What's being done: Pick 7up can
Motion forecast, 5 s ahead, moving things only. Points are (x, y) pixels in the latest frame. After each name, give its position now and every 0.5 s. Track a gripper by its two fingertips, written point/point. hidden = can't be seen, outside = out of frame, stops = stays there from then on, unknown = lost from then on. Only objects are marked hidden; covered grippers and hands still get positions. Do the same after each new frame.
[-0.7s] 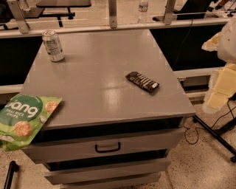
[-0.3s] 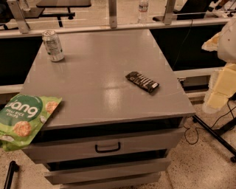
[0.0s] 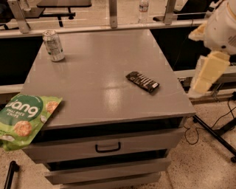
silver 7up can: (53, 46) (53, 46) (53, 46) (53, 46) (53, 46) (53, 46) (53, 46) (53, 46) (51, 47) (55, 45) (72, 39)
robot gripper: (194, 95)/(189, 37) (159, 74)/(154, 23) (123, 61)/(121, 15) (92, 55)/(94, 14) (77, 55)/(81, 19) (65, 55)/(72, 25) (56, 53)/(62, 29) (47, 52)/(53, 33) (43, 50)/(48, 37) (47, 47)/(51, 38) (65, 41)/(68, 31)

